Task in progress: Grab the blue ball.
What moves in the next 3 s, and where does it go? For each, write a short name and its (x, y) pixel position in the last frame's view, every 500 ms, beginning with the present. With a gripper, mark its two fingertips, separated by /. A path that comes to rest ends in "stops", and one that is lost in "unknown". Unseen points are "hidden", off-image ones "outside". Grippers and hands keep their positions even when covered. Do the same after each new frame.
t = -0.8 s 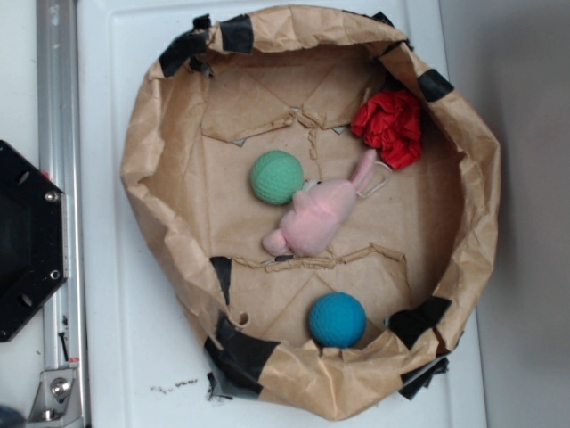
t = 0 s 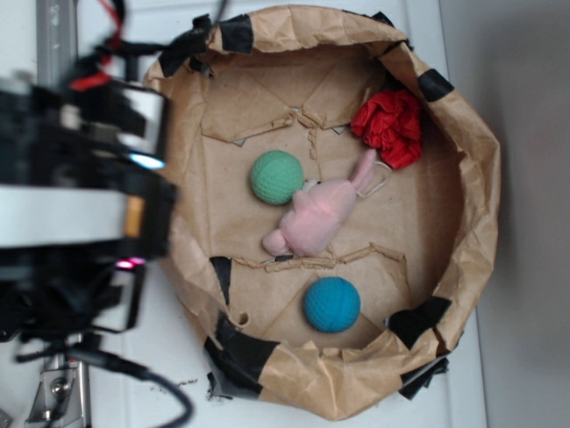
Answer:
black robot gripper: (147, 160)/(130, 264) (225, 205)/(211, 299) (303, 250)/(293, 334) (332, 274)/(321, 343) (337, 244)/(325, 303) (347, 149)/(339, 217) (334, 89)/(328, 174)

